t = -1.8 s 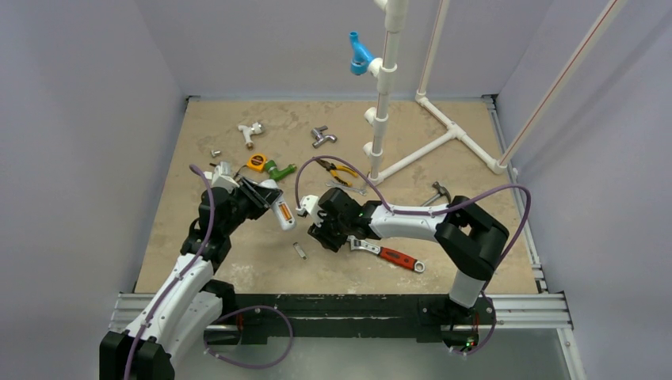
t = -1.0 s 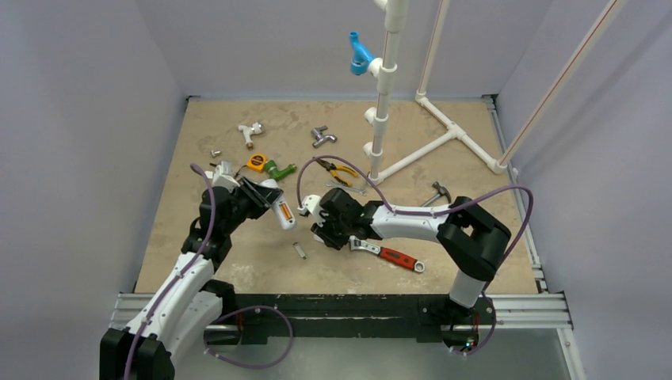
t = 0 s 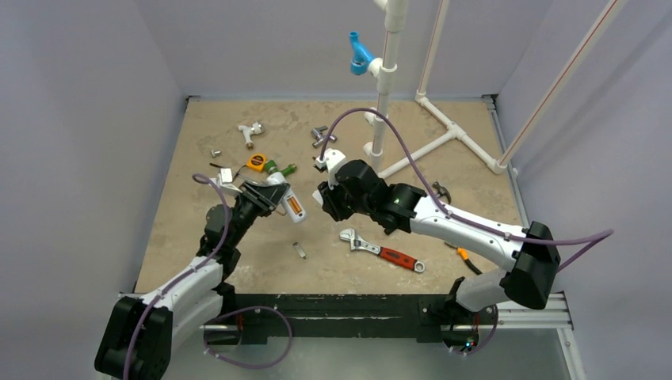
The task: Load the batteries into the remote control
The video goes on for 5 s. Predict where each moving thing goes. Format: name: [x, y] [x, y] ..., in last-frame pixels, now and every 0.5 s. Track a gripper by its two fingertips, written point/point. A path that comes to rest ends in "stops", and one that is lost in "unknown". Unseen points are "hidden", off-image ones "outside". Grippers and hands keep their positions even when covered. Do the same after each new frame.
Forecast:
white remote control: [288, 197] [294, 198] [297, 198] stops
white battery cover: [318, 197] [313, 198] [309, 201] [305, 205] [304, 207] [303, 208] [303, 208] [303, 208] hidden [308, 209] [309, 209]
robot's left gripper: [285, 185]/[287, 183] [295, 187]/[298, 186] [296, 186]/[298, 185] [296, 186]/[298, 184] [296, 186]/[298, 184] [296, 185]/[298, 184] stops
robot's right gripper: [325, 206]/[331, 201] [321, 204]/[327, 200] [311, 209]/[317, 205] [308, 211]/[315, 207] [308, 211]/[314, 208] [305, 212]/[311, 208] [304, 212]/[311, 208] [303, 212]/[312, 207] [301, 211]/[313, 204] [298, 205]/[316, 194] [324, 193]/[343, 189]

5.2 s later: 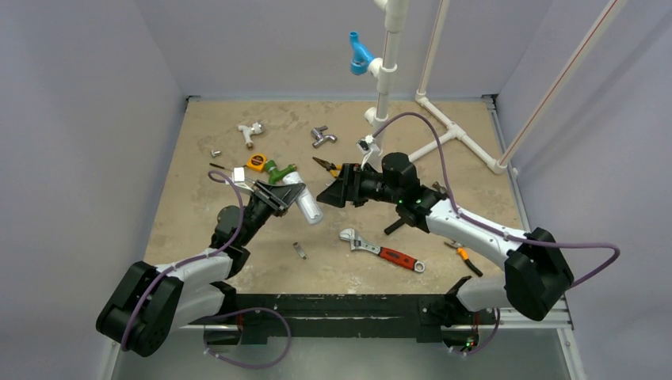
white remote control: [303, 198] [304, 198] [304, 197] [304, 197] [304, 197] [305, 196] [307, 195] [311, 196] [321, 191] [321, 207] hidden
robot's left gripper: [302, 185]/[303, 183] [303, 184]/[304, 182] [304, 184]/[304, 182] [304, 184]/[305, 182] [304, 184]/[304, 182] [304, 184]/[305, 182] [306, 180]/[306, 179] [307, 180]/[309, 175] [292, 185]/[300, 177] [255, 196]/[277, 184] [253, 203]/[276, 190]
robot's right gripper: [317, 197]/[331, 195] [312, 204]/[323, 201] [311, 206]/[319, 204] [309, 208]/[313, 207] [308, 208]/[314, 206] [303, 206]/[309, 204] [304, 205]/[307, 204] [309, 204]/[312, 203] [322, 198]/[326, 196] [328, 216]/[333, 212] [327, 211]/[332, 206]

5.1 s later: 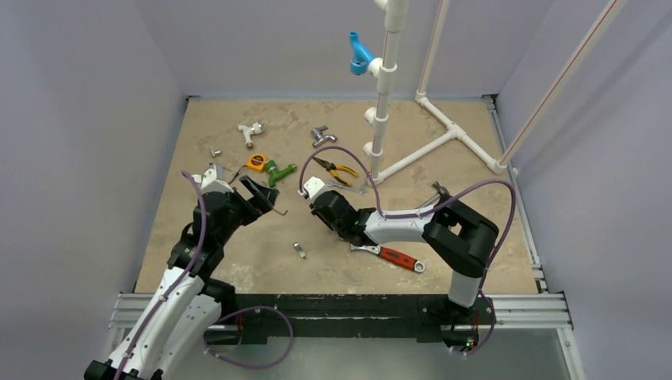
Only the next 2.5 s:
robot's right gripper: [327, 211]/[332, 206] [321, 218]/[329, 210] [316, 224]/[330, 210] [351, 198]/[374, 191] [402, 200]/[422, 207] [409, 192]/[432, 201]

